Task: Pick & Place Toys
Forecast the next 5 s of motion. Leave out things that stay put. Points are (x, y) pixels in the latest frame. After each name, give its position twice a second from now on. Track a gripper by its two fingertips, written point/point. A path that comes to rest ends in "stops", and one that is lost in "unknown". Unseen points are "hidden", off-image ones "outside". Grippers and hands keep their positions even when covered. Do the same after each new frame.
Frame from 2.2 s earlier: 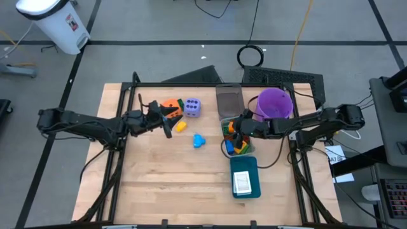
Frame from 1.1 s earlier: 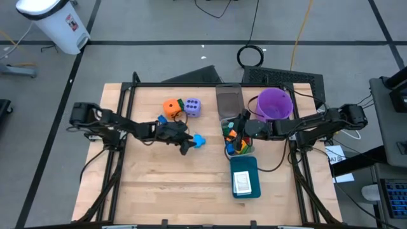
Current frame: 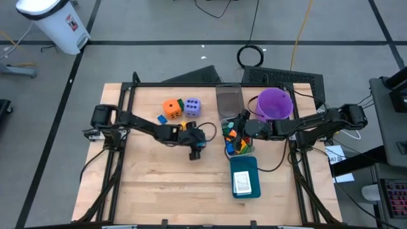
light blue toy block: (199, 141) (199, 141) (193, 144) (180, 144) (176, 144) (176, 145) (179, 146) (184, 147) hidden (206, 130) (211, 132)
robot's left gripper: (204, 138)/(205, 147) (202, 134)/(204, 142) (198, 139)/(200, 147) (189, 138)/(191, 146) (182, 135)/(183, 144) (169, 136)/(169, 145) (173, 137)/(170, 145) (184, 141)/(182, 150) (189, 139)/(189, 145) (202, 129)/(202, 136) (210, 127)/(211, 133)
robot's right gripper: (223, 133)/(227, 121) (223, 133)/(227, 121) (222, 133)/(226, 121) (222, 133)/(226, 121) (222, 133)/(226, 121) (222, 133)/(226, 121) (222, 135)/(226, 123) (222, 135)/(226, 123) (222, 135)/(225, 123) (221, 139)/(224, 127) (211, 138)/(214, 128)

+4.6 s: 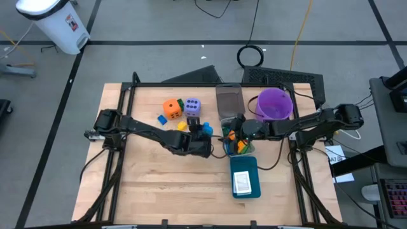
light blue toy block: (206, 130) (212, 132) (213, 132) (216, 130) (225, 125) (228, 125) (231, 124) stops
dark blue toy block: (162, 120) (162, 120) (162, 120) (162, 120) (162, 120) hidden hidden hidden hidden hidden (174, 139)
robot's left gripper: (203, 126)/(204, 132) (210, 127)/(211, 134) (211, 127)/(212, 133) (212, 126)/(214, 136) (214, 132)/(215, 143) (202, 116)/(206, 126) (202, 119)/(205, 128) (187, 113)/(193, 121) (157, 112)/(166, 116) (155, 113)/(164, 116) (172, 128)/(177, 133)
robot's right gripper: (219, 138)/(223, 127) (210, 138)/(213, 127) (210, 136)/(212, 128) (211, 135)/(212, 131) (226, 128)/(227, 124) (230, 127)/(232, 123) (229, 128)/(232, 121) (226, 132)/(230, 121) stops

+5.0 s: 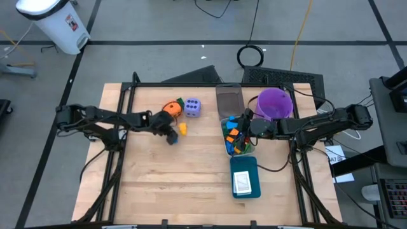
dark blue toy block: (174, 139) (176, 137) (176, 137) hidden hidden hidden hidden hidden hidden (207, 146) (216, 146)
robot's left gripper: (172, 128)/(177, 133) (176, 140)/(179, 146) (185, 137)/(187, 144) (174, 134)/(181, 139) (173, 138)/(180, 142) (174, 136)/(180, 142) (180, 137)/(181, 139) (204, 142)/(204, 145) (207, 148)/(207, 152) stops
robot's right gripper: (226, 133)/(230, 122) (226, 133)/(230, 122) (226, 133)/(230, 122) (226, 133)/(229, 122) (226, 133)/(229, 122) (226, 133)/(229, 122) (226, 133)/(229, 122) (220, 142)/(222, 130) (210, 151)/(209, 140) (208, 150)/(207, 141) (208, 149)/(208, 145)

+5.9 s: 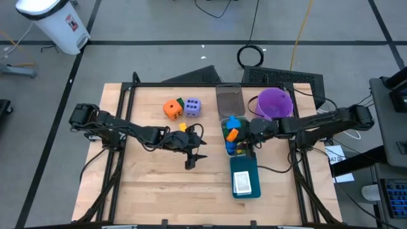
yellow toy block: (183, 128) (183, 128) hidden hidden hidden hidden (205, 141) (209, 147) (212, 152) (214, 151) (215, 150)
robot's left gripper: (207, 144)/(207, 156) (207, 144)/(208, 155) (196, 134)/(200, 143) (181, 124)/(190, 130) (179, 126)/(189, 131) (182, 128)/(187, 132) (199, 136)/(201, 140) (210, 150)/(211, 156) (212, 149)/(212, 155) (214, 149)/(215, 155) (215, 148)/(216, 154)
robot's right gripper: (231, 147)/(231, 144) (236, 146)/(237, 141) (233, 147)/(233, 138) (232, 147)/(233, 138) (231, 147)/(232, 137) (231, 147)/(231, 137) (224, 147)/(224, 137) (216, 153)/(215, 141) (218, 158)/(214, 145) (216, 155)/(213, 142) (215, 151)/(214, 146)

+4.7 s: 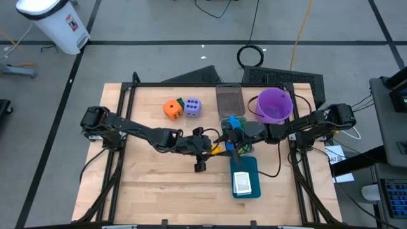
yellow toy block: (215, 150) (217, 149) (227, 144) (235, 146) stops
robot's left gripper: (215, 149)/(215, 155) (215, 147)/(216, 155) (212, 144)/(213, 159) (212, 145)/(214, 158) (212, 145)/(214, 158) (203, 127)/(206, 138) (184, 109)/(189, 117) (173, 103)/(180, 112) (173, 106)/(180, 117) (168, 106)/(174, 114) (169, 108)/(172, 113)
robot's right gripper: (215, 153)/(213, 143) (215, 151)/(214, 148) (227, 143)/(227, 140) (235, 148)/(235, 145) (233, 150)/(233, 142) (233, 148)/(232, 139) stops

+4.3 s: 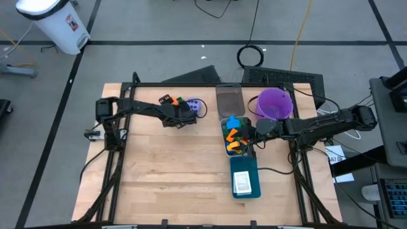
orange die: (172, 107) (172, 108) (172, 108) (200, 102) (211, 99) (219, 97) (224, 94) stops
robot's left gripper: (168, 105)/(174, 115) (169, 108)/(172, 113) (170, 109)/(173, 113) (196, 101)/(198, 107) (220, 94)/(222, 101) (224, 94)/(225, 100) (224, 92)/(225, 99) (220, 86)/(224, 96) (212, 89)/(216, 100) (198, 107)/(204, 119) (195, 105)/(202, 117)
robot's right gripper: (232, 147)/(231, 138) (232, 147)/(231, 138) (232, 147)/(231, 138) (233, 145)/(232, 136) (240, 141)/(239, 131) stops

